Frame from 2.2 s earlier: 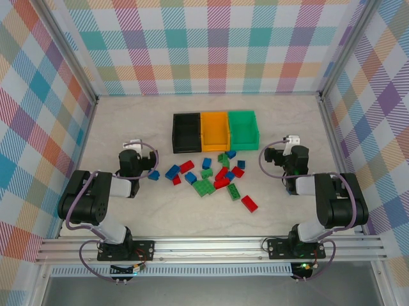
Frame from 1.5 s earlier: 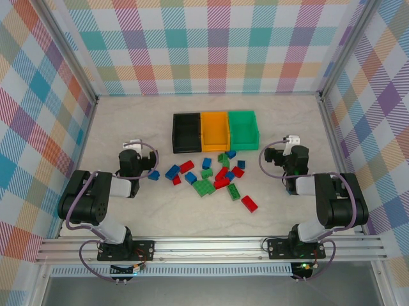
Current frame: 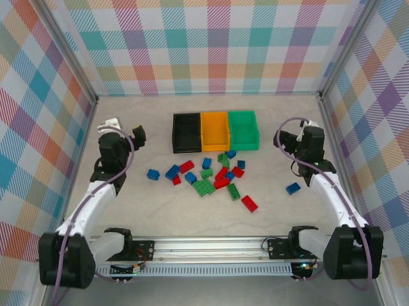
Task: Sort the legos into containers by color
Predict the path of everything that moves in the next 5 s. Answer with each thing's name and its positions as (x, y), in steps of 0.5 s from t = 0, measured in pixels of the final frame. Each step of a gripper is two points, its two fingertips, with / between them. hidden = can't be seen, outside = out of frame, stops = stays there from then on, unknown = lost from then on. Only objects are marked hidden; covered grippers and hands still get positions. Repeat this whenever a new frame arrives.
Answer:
blue lego brick: (293, 188) (293, 188) (293, 188) (282, 168) (269, 143) (248, 129) (237, 126) stops
robot's left gripper: (113, 134)/(136, 127) (113, 153)/(138, 146) (116, 175)/(139, 167) (116, 177)/(139, 168) (115, 177)/(138, 168) (115, 177)/(138, 168) (117, 178)/(140, 169) (145, 182)/(163, 173) (166, 170)/(180, 169) (170, 173)/(178, 174) (158, 163)/(173, 164)
robot's right gripper: (281, 134)/(302, 141) (284, 173)/(303, 188) (286, 181)/(301, 193) (290, 180)/(297, 186) (280, 147)/(285, 152) (243, 116)/(257, 123) (235, 139)/(251, 143) (235, 168)/(248, 170) (235, 170)/(249, 172) (242, 168)/(256, 169) (242, 168)/(257, 169)

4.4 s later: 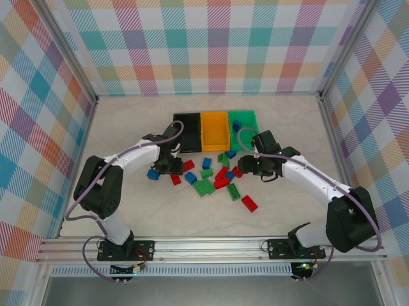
blue lego brick: (237, 126) (237, 126) (237, 126) (235, 125) (230, 124) (229, 122) (228, 121) (228, 121) (228, 121) hidden hidden
long blue lego brick: hidden hidden (170, 160) (169, 163) (168, 164) (168, 162) (168, 167) (169, 168) (173, 151) hidden hidden
green bin: (243, 130) (243, 130) (243, 130) (241, 130) (238, 127) (237, 123) (236, 128) stops
robot's left gripper: (170, 173)/(178, 173) (159, 167)/(174, 168) (163, 155)/(177, 158) (165, 159)/(177, 163) (166, 165)/(171, 166) (166, 161)/(171, 162) (165, 167)/(172, 168) (165, 170)/(171, 171) (164, 161)/(170, 162) (213, 129)/(219, 130) (225, 125)/(238, 127)
robot's right gripper: (241, 168)/(255, 169) (242, 168)/(257, 169) (245, 169)/(259, 170) (249, 170)/(264, 171) (248, 170)/(263, 171) (248, 170)/(263, 171) (248, 170)/(262, 171) (247, 170)/(262, 171) (246, 170)/(261, 172) (246, 172)/(261, 173) (245, 179)/(258, 181)

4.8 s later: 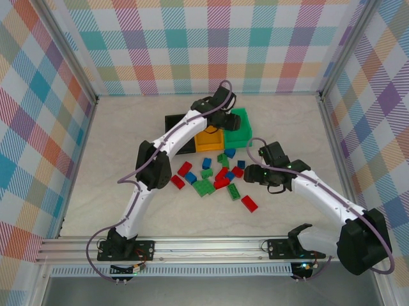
long green lego brick: (233, 191) (233, 191) (233, 192) (227, 175) (217, 150) (210, 130) (212, 127) stops
long red lego brick: (177, 182) (177, 182) (177, 182) hidden hidden hidden hidden hidden (185, 169) (185, 161) (184, 149)
robot's left gripper: (226, 124)/(237, 125) (209, 138)/(223, 139) (178, 164)/(193, 164) (168, 181)/(183, 180) (169, 190)/(183, 188) (166, 191)/(180, 187) (170, 185)/(183, 182) (171, 186)/(181, 183) (171, 180)/(176, 179) (169, 143)/(175, 142) (168, 141)/(179, 139)
robot's right gripper: (247, 176)/(261, 178) (237, 187)/(249, 188) (227, 193)/(239, 192) (230, 188)/(235, 188) (206, 142)/(212, 141) (207, 141)/(222, 139) (224, 163)/(240, 162) (225, 164)/(240, 162) (226, 167)/(242, 165) (232, 177)/(248, 176) (238, 182)/(254, 182)

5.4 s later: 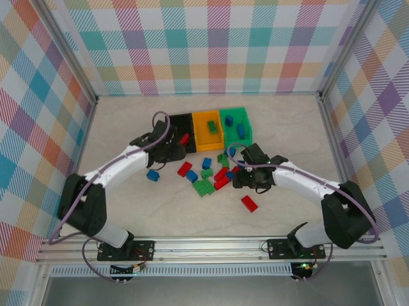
short red lego brick: (238, 171) (237, 171) (236, 171) (236, 171) (235, 171) hidden (181, 133) stops
robot's left gripper: (170, 156)/(181, 154) (168, 180)/(182, 178) (164, 178)/(179, 175) (164, 180)/(179, 177) (165, 181)/(179, 178) (163, 187)/(177, 183) (156, 190)/(170, 184) (145, 190)/(160, 184) (146, 177)/(161, 170) (147, 174)/(160, 169) (153, 174)/(159, 172)
robot's right gripper: (237, 183)/(254, 183) (230, 172)/(243, 173) (235, 170)/(248, 171) (230, 172)/(239, 173) (233, 169)/(238, 170) (207, 147)/(212, 147) (180, 124)/(189, 124) (200, 147)/(211, 145) (215, 160)/(228, 157) (218, 160)/(231, 157) (223, 160)/(236, 157)

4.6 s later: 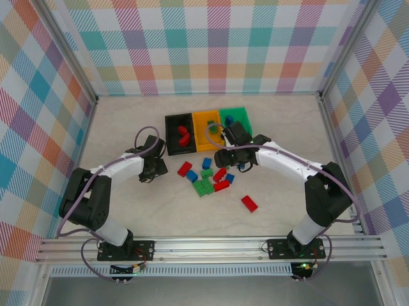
small blue lego brick: hidden hidden hidden (156, 168) (163, 165) (186, 144) (211, 134) (235, 124) (234, 122) stops
robot's left gripper: (147, 175)/(160, 170) (154, 174)/(158, 172) (149, 168)/(157, 165) (150, 165)/(160, 163) (156, 166)/(162, 164) (184, 134)/(191, 132) (224, 117)/(230, 116) (224, 120)/(235, 119) (198, 139)/(209, 138) (176, 155)/(188, 153) (171, 165)/(183, 162)
robot's right gripper: (219, 161)/(232, 158) (223, 161)/(236, 158) (223, 161)/(237, 158) (226, 161)/(240, 159) (229, 162)/(243, 159) (247, 166)/(260, 168) (246, 170)/(259, 173) (245, 174)/(258, 176) (237, 163)/(250, 166) (237, 161)/(244, 163) (235, 162)/(244, 164)

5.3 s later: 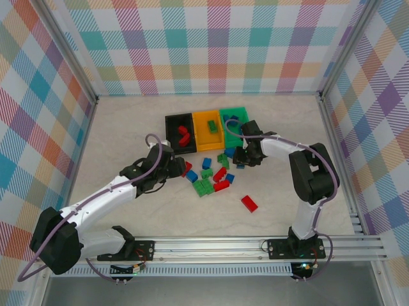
small blue lego brick: (241, 164) (238, 150) (232, 130) (229, 127) (229, 127) hidden hidden hidden hidden hidden hidden
small green lego brick: (226, 164) (226, 164) (226, 164) (226, 164) (226, 164) hidden hidden (201, 128) (199, 124) stops
robot's left gripper: (170, 166)/(181, 164) (173, 173)/(184, 170) (179, 178)/(190, 175) (185, 181)/(196, 179) (187, 180)/(198, 179) (182, 179)/(193, 177) (181, 179)/(193, 177) (171, 184)/(183, 181) (169, 182)/(181, 179) (167, 185)/(179, 181) (166, 184)/(178, 181)
robot's right gripper: (236, 163)/(242, 163) (233, 146)/(239, 147) (231, 130)/(241, 131) (227, 158)/(238, 159) (221, 164)/(231, 164) (223, 162)/(230, 162) (210, 127)/(217, 127) (210, 141)/(220, 140) (217, 157)/(227, 157) (216, 155)/(227, 155) (213, 154)/(223, 154)

